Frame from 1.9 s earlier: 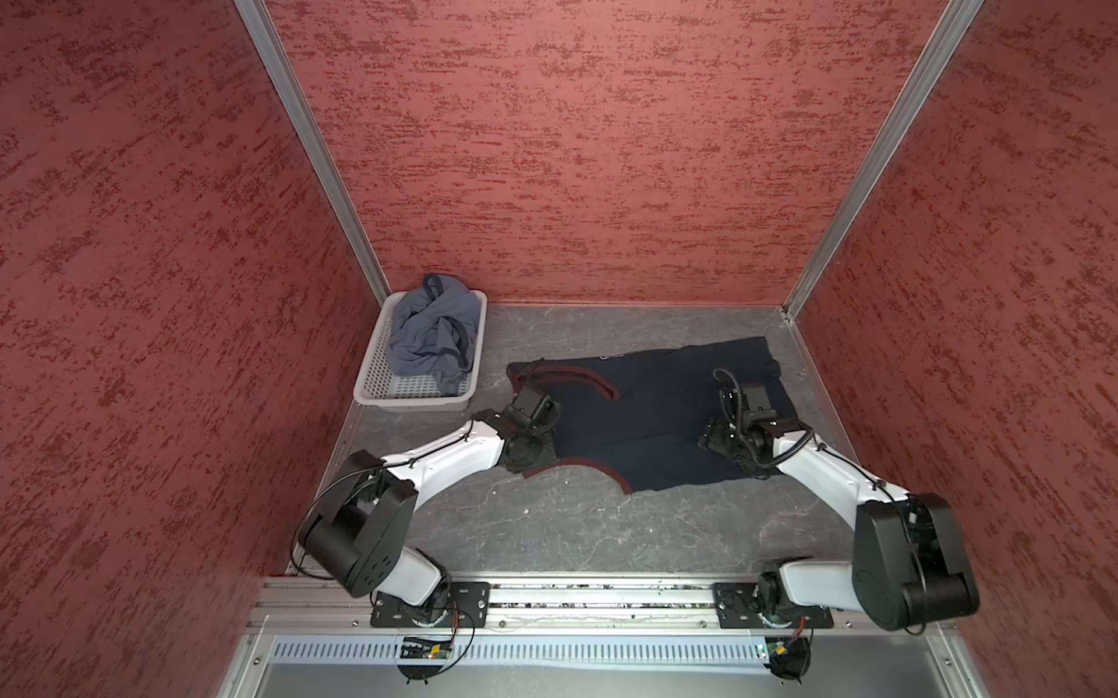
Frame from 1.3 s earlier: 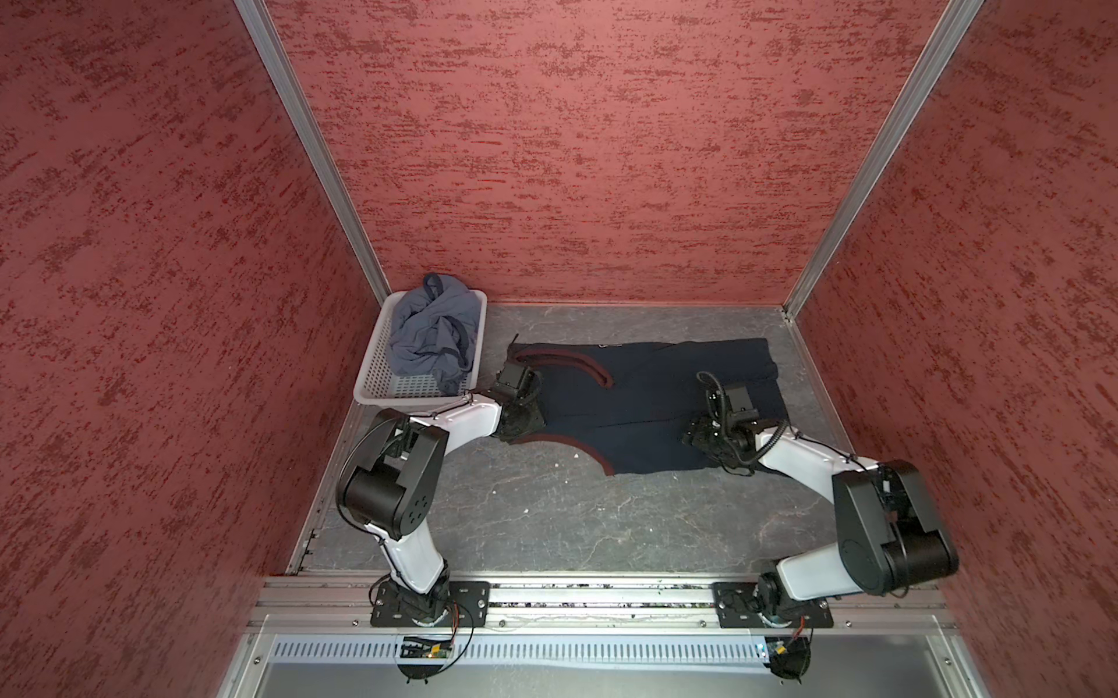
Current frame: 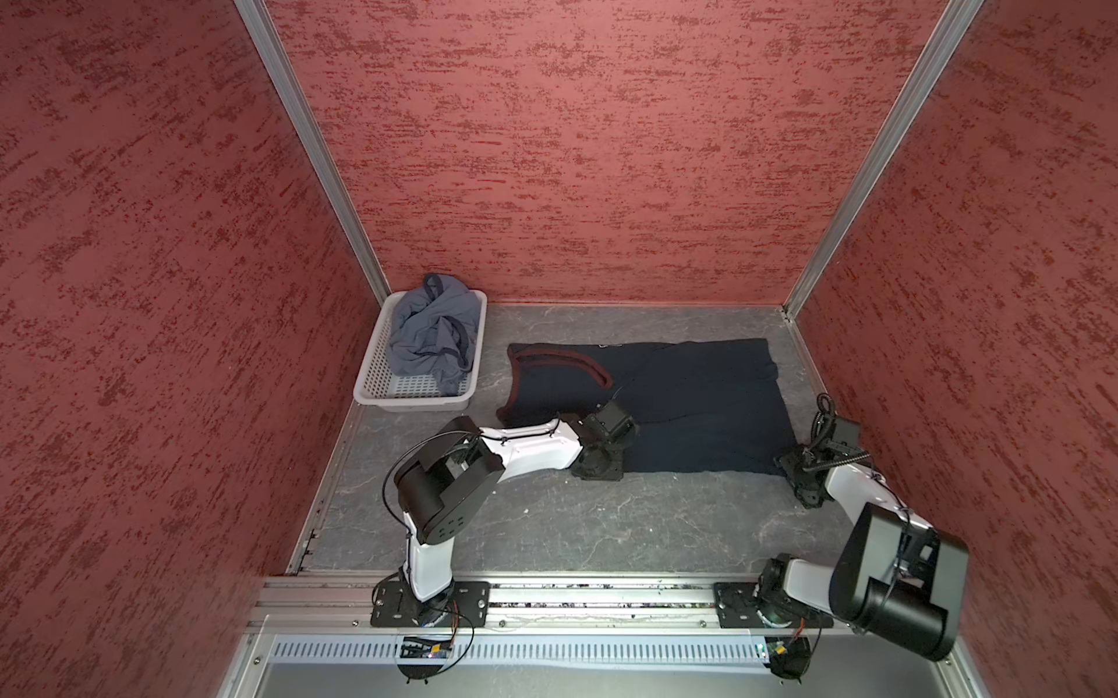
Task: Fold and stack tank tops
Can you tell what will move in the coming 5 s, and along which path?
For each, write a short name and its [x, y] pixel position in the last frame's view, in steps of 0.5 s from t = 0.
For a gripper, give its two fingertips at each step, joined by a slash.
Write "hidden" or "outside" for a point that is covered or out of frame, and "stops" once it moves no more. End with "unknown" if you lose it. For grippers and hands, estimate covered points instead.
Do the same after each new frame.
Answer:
navy tank top with maroon trim: [650, 405] [648, 401] [646, 398] [645, 394] [643, 393] [643, 393] stops
robot's left gripper: [601, 472]/[617, 473] [613, 471]/[615, 471] [623, 451]/[624, 451] [613, 413]/[615, 413] [606, 409]/[613, 407] [572, 405]/[599, 399] [516, 468]/[546, 465] [515, 454]/[530, 452] [514, 434]/[520, 432] [514, 411]/[517, 410] [493, 405]/[507, 399]
robot's right gripper: [782, 463]/[799, 489] [792, 473]/[794, 476] [802, 441]/[802, 441] [776, 385]/[777, 385] [769, 370]/[774, 375] [757, 365]/[772, 378] [727, 399]/[744, 410] [725, 404]/[742, 416] [721, 406]/[738, 418] [716, 400]/[733, 411] [726, 402]/[743, 413]

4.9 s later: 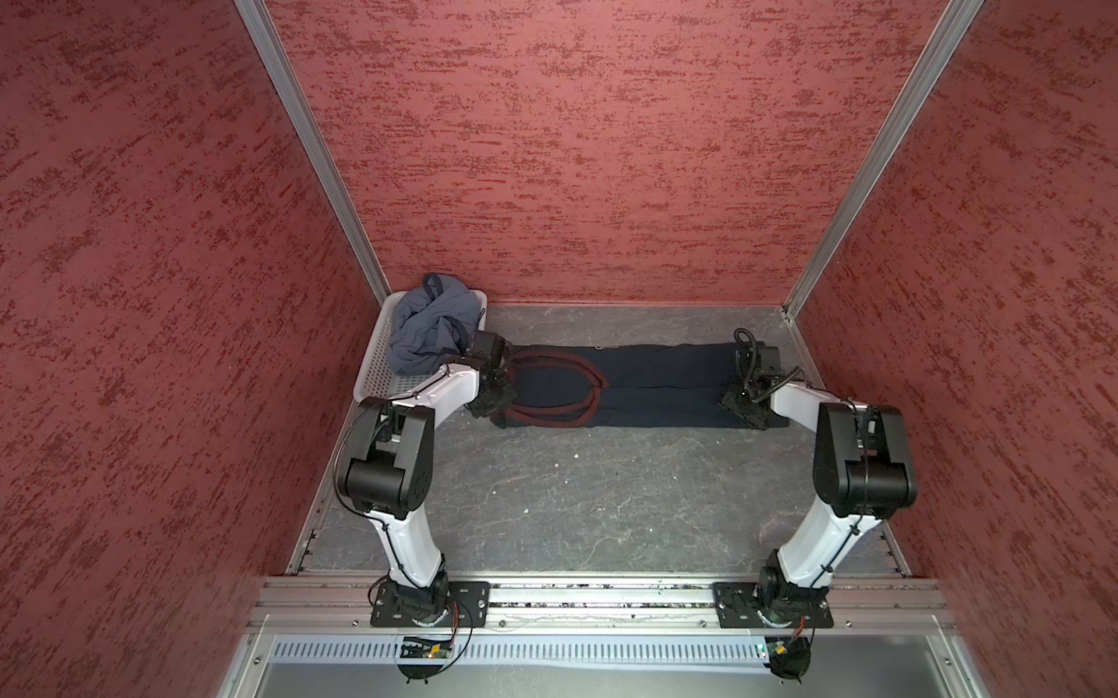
robot's left gripper: [497, 407]/[505, 403] [502, 410]/[525, 405] [499, 458]/[516, 456] [503, 442]/[510, 441] [506, 419]/[514, 417] [506, 412]/[509, 412] [500, 405]/[506, 403] [493, 404]/[509, 397] [491, 412]/[510, 404] [495, 414]/[505, 409] [497, 420]/[504, 416]
robot's right gripper: [725, 402]/[742, 413] [726, 402]/[743, 413] [726, 403]/[744, 414] [726, 403]/[744, 414] [726, 403]/[744, 414] [727, 403]/[745, 414] [732, 405]/[750, 416] [732, 403]/[751, 414] [690, 375]/[713, 383] [592, 382]/[612, 377] [588, 384]/[602, 380]

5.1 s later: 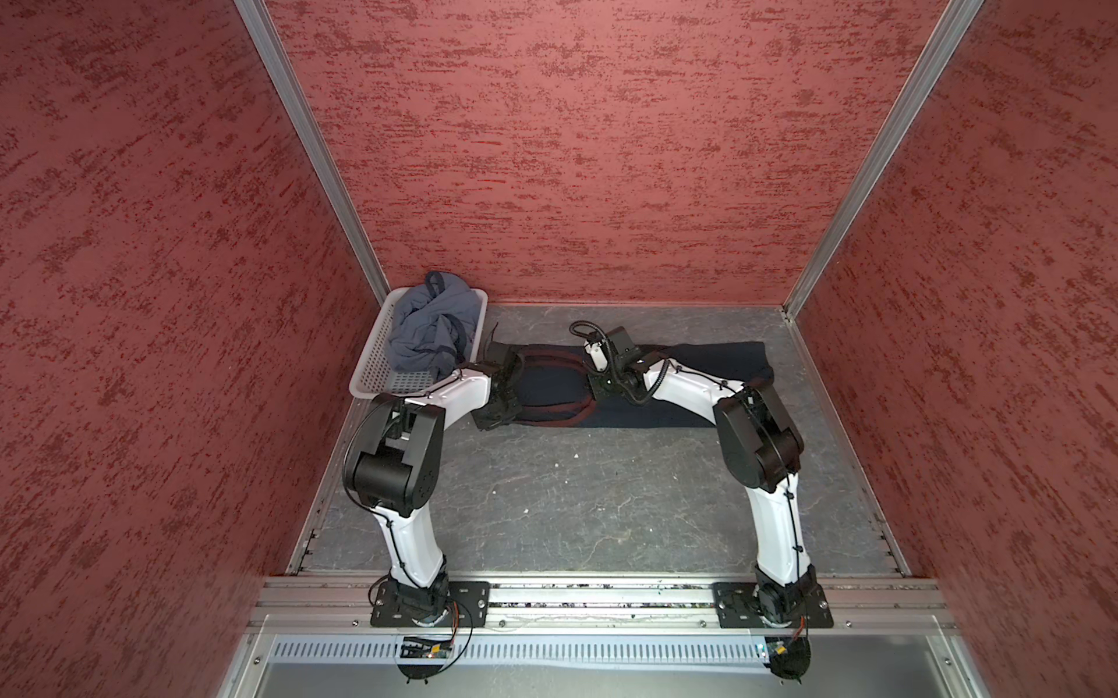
navy tank top with maroon trim: [638, 386] [638, 386] [636, 384] [636, 384] [637, 384] [638, 393] [641, 417] [643, 441] [633, 442] [623, 443] [614, 442]
robot's left gripper: [498, 421]/[505, 418] [497, 423]/[504, 419] [495, 422]/[507, 415] [488, 410]/[513, 399] [512, 406]/[534, 398] [526, 405]/[539, 400] [527, 383]/[540, 379] [549, 347]/[569, 344] [567, 372]/[594, 369] [588, 406]/[609, 404] [584, 384]/[608, 385]
robot's right gripper: [588, 387]/[600, 383] [598, 385]/[599, 385] [603, 372]/[604, 372] [593, 379]/[604, 376] [606, 362]/[631, 358] [675, 364]/[700, 368] [688, 394]/[715, 404] [636, 449]/[663, 459] [671, 434]/[703, 444] [669, 472]/[701, 482] [632, 500]/[663, 508]

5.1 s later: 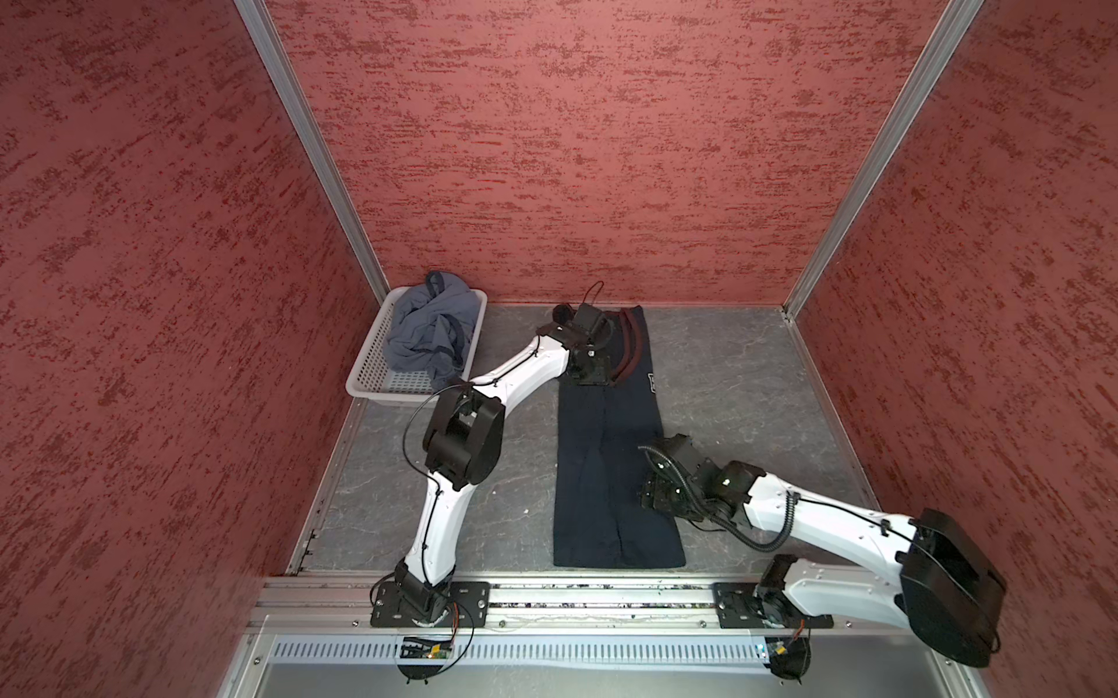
robot's left gripper: [578, 378]/[604, 378] [542, 330]/[564, 321] [556, 323]/[568, 316] [554, 327]/[567, 319] [562, 326]/[564, 325] [575, 328]/[583, 323] [577, 330]/[589, 326] [579, 334]/[596, 331] [583, 335]/[603, 334] [568, 310]/[600, 309] [534, 435]/[570, 430]
robot's right gripper: [639, 495]/[671, 504] [638, 483]/[671, 490] [636, 487]/[668, 495] [637, 491]/[668, 499] [637, 492]/[669, 500] [637, 492]/[669, 500] [635, 490]/[667, 499] [632, 488]/[664, 496] [631, 486]/[662, 495] [642, 489]/[675, 498] [662, 505]/[691, 514]

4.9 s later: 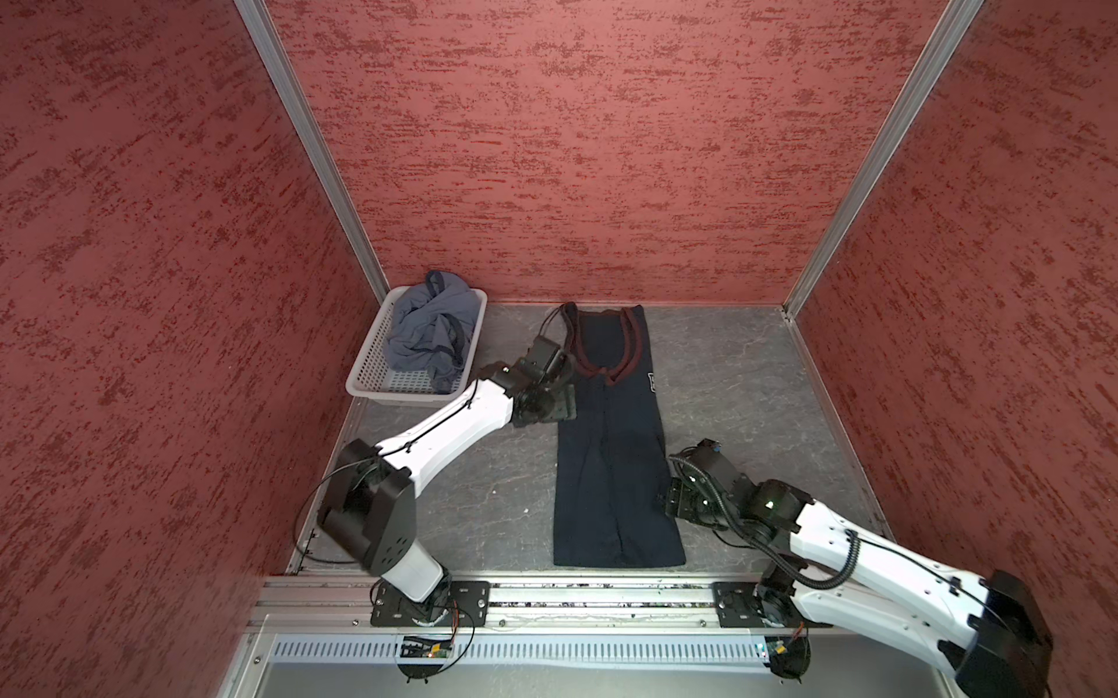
navy tank top with maroon trim: [611, 441] [611, 441] [611, 441] [611, 418] [612, 399] [613, 382] stops
robot's left gripper: [535, 415]/[571, 410] [540, 542]/[576, 541] [556, 564]/[576, 562] [587, 518]/[589, 518] [581, 416]/[583, 416] [575, 387]/[578, 386] [571, 375]/[578, 372] [554, 380]/[575, 372] [559, 389]/[580, 383] [554, 443]/[585, 437] [564, 457]/[582, 450]
robot's right gripper: [660, 499]/[690, 508] [669, 539]/[690, 548] [666, 549]/[677, 553] [665, 517]/[665, 517] [673, 414]/[673, 414] [662, 380]/[663, 380] [654, 372]/[659, 374] [651, 363]/[674, 369] [648, 378]/[670, 384] [665, 427]/[688, 435] [657, 444]/[669, 451]

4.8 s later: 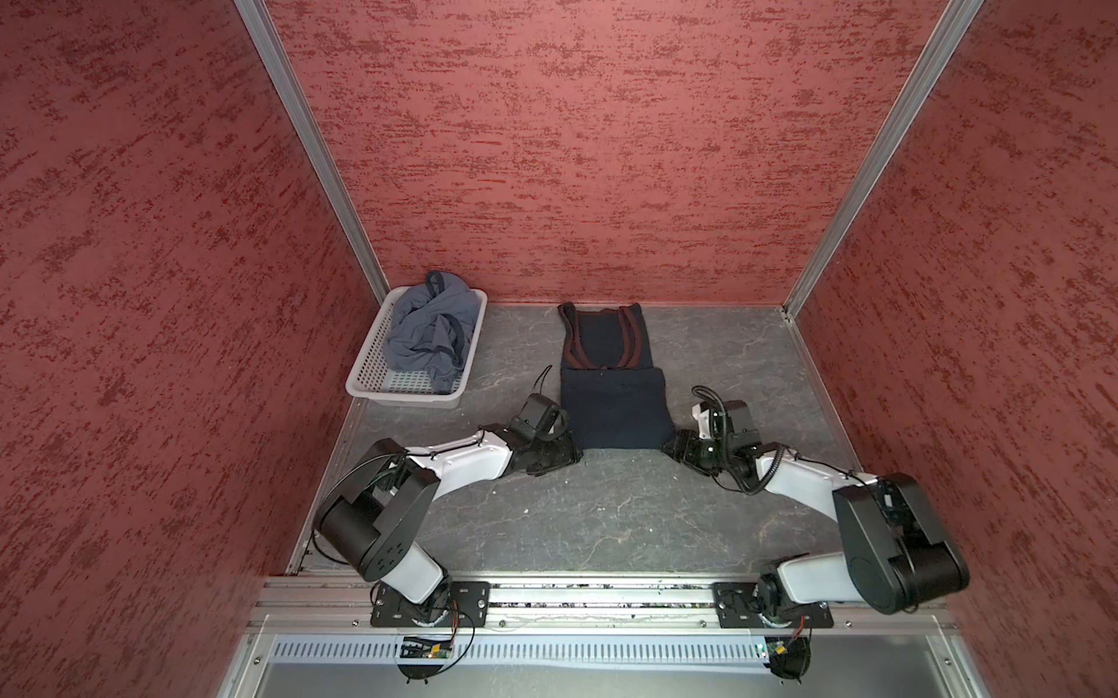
navy tank top with maroon trim: [613, 379] [613, 377] [613, 375] [613, 383] [608, 399] [600, 407] [598, 387] [597, 378] stops
robot's left gripper: [559, 462]/[582, 454] [572, 451]/[585, 445] [571, 445]/[585, 439] [576, 445]/[578, 444] [572, 443]/[574, 442] [557, 396]/[560, 394] [556, 348]/[559, 344] [543, 338]/[556, 325] [577, 339]/[593, 333] [558, 338]/[571, 331] [555, 345]/[575, 334]
robot's right gripper: [660, 447]/[676, 456] [657, 443]/[666, 448] [658, 435]/[669, 440] [660, 440]/[661, 440] [671, 416]/[671, 417] [643, 373]/[643, 374] [638, 340]/[639, 340] [636, 318]/[648, 325] [620, 335]/[633, 339] [618, 334]/[630, 337] [625, 341]/[639, 343]

